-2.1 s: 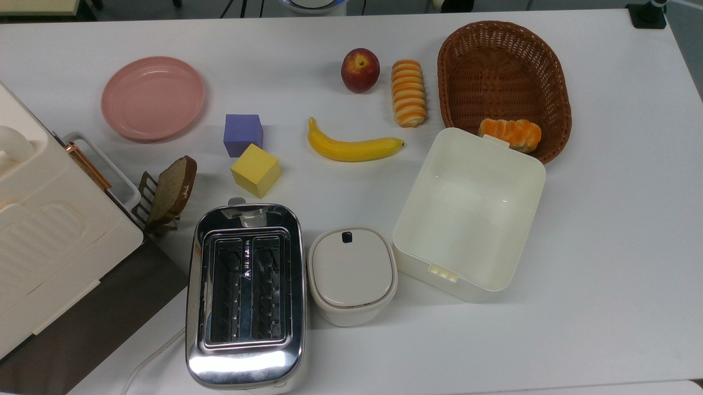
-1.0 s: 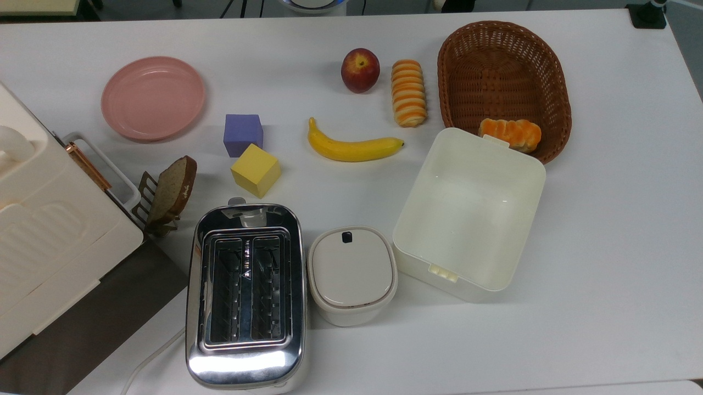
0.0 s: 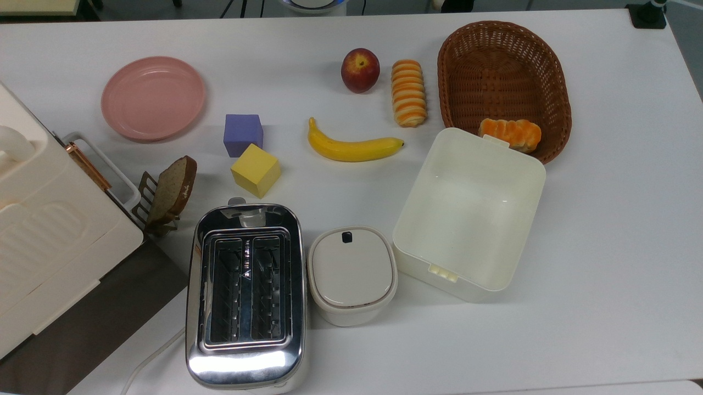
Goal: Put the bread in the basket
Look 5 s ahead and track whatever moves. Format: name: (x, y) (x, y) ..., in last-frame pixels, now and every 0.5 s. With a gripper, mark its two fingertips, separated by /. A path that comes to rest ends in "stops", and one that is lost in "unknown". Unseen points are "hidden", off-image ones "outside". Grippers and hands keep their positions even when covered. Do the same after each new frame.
long striped bread roll: (409, 93) (409, 93) (409, 93) (409, 93) (409, 93) (409, 93) (409, 93) (408, 93) (407, 92) (408, 65) (437, 81)
orange glazed bread roll: (510, 135) (510, 135) (510, 135) (510, 135) (510, 135) (510, 135) (512, 134) (512, 124) (518, 123) stops
robot gripper: outside outside outside (282, 47)/(341, 45) (345, 81)/(399, 79) (375, 99)/(425, 98) (381, 107)/(432, 105) (386, 105)/(429, 105) (392, 99)/(422, 101) (393, 70)/(424, 74) (424, 62)/(461, 68)

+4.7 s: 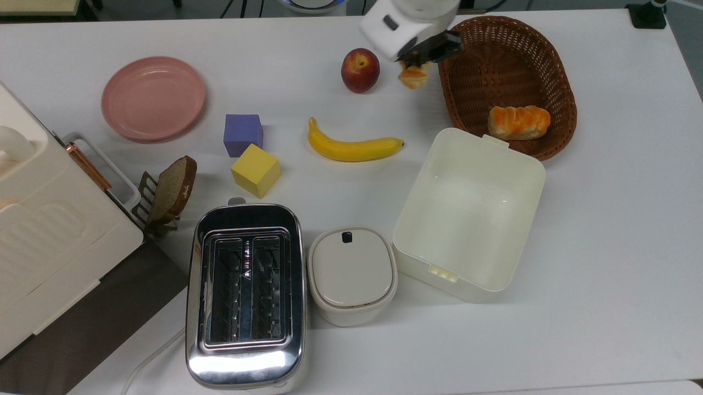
long striped bread roll: (420, 56) (447, 97) (446, 120) (415, 111) (414, 106) (414, 106) (414, 106) (414, 106) (414, 107) (417, 94) (458, 67)
robot gripper: (404, 58)/(435, 64) (437, 64)/(478, 70) (424, 59)/(480, 69) (403, 63)/(462, 74) (383, 83)/(438, 92) (380, 95)/(432, 102) (380, 107)/(430, 111) (385, 113)/(431, 115) (392, 114)/(430, 115) (402, 98)/(433, 101) (443, 68)/(475, 72)

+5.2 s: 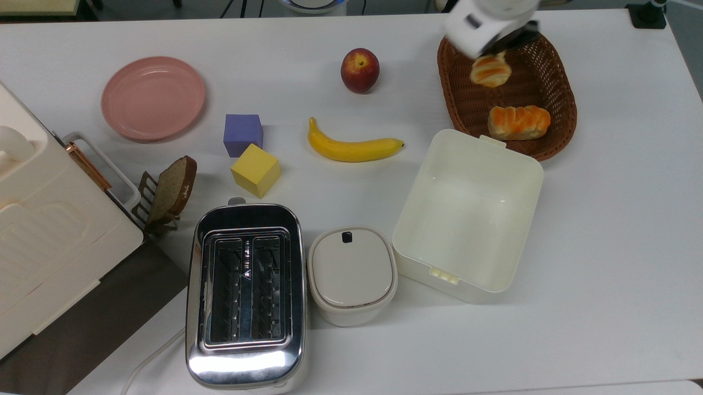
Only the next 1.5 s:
long striped bread roll: (493, 54) (476, 85) (469, 88) (469, 88)
robot gripper: (479, 52)/(511, 57) (476, 50)/(515, 56) (414, 47)/(471, 55) (299, 34)/(361, 46)

